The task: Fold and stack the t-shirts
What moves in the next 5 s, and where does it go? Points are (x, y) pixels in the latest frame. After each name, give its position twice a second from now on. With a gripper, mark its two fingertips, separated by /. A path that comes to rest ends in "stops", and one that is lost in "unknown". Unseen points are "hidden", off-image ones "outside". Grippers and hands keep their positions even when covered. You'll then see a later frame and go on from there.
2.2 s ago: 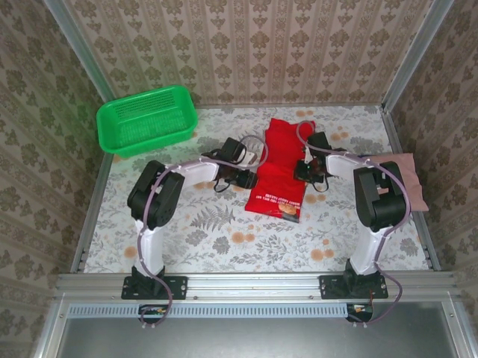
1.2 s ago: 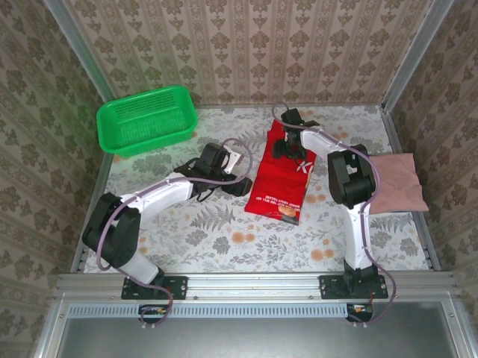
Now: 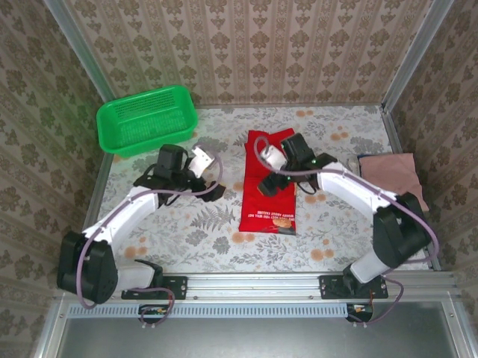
red t-shirt with teddy bear print: (270, 182) (270, 182) (270, 182) (270, 181) (277, 195) (278, 197) (276, 189) (276, 185) (279, 185) (281, 184) (281, 180)
robot's left gripper: (208, 170)/(225, 186) (206, 184)/(217, 206) (206, 189)/(217, 212) (206, 189)/(217, 211) (207, 188)/(217, 210) (211, 187)/(220, 210) (218, 174)/(232, 192) (229, 153)/(246, 155) (254, 164)/(263, 163) (257, 170)/(258, 170) (256, 173)/(256, 173)
robot's right gripper: (261, 186)/(275, 171) (266, 239)/(267, 219) (265, 236)/(266, 222) (265, 225)/(265, 225) (278, 239)/(278, 239) (278, 221)/(278, 221) (273, 184)/(273, 184) (273, 184)/(273, 184) (284, 197)/(284, 197) (287, 194)/(287, 194) (281, 166)/(281, 166)

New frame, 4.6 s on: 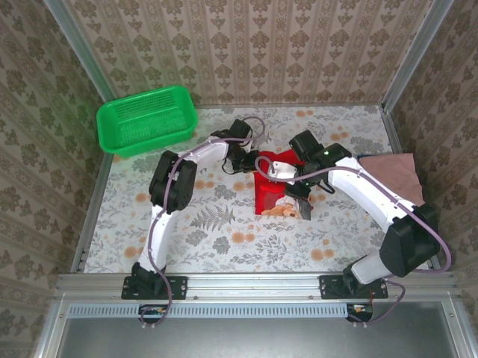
red t-shirt with teddy bear print: (282, 184) (281, 179) (281, 176) (281, 174) (279, 174) (278, 174) stops
robot's left gripper: (257, 171)/(257, 171) (256, 173)/(256, 173) (256, 173)/(256, 173) (256, 173)/(256, 173) (248, 173)/(254, 170) (239, 160)/(251, 154) (256, 169)/(257, 169) (252, 167)/(252, 167) (241, 174)/(256, 168) (249, 177)/(256, 174) (254, 176)/(257, 175)
robot's right gripper: (287, 191)/(287, 191) (278, 160)/(278, 160) (276, 153)/(276, 153) (277, 154)/(279, 149) (279, 146)/(295, 132) (287, 154)/(306, 151) (303, 154)/(317, 160) (297, 162)/(310, 167) (291, 163)/(304, 169) (287, 165)/(301, 170) (284, 168)/(297, 171)

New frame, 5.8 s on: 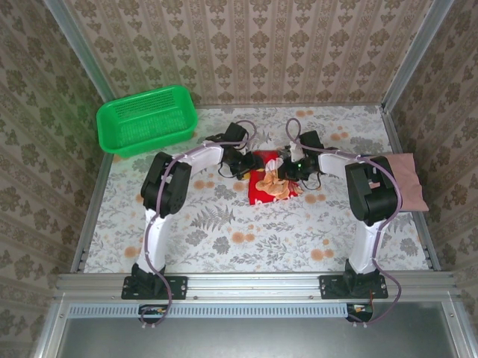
red t-shirt with teddy bear print: (273, 177) (304, 182) (336, 184) (368, 172) (387, 168) (392, 174) stops
robot's left gripper: (251, 176)/(262, 170) (237, 162)/(258, 159) (246, 146)/(264, 154) (257, 146)/(272, 160) (255, 146)/(268, 164) (256, 145)/(269, 162) (252, 145)/(265, 162) (246, 144)/(261, 158) (203, 144)/(224, 151) (149, 156)/(175, 158) (148, 172)/(172, 173)
robot's right gripper: (278, 177)/(279, 177) (304, 168)/(304, 168) (340, 179)/(340, 179) (376, 164)/(377, 164) (391, 162)/(392, 162) (401, 172)/(402, 172) (397, 175)/(418, 173) (385, 165)/(414, 167) (379, 170)/(408, 176) (322, 164)/(349, 163) (312, 169)/(337, 166)

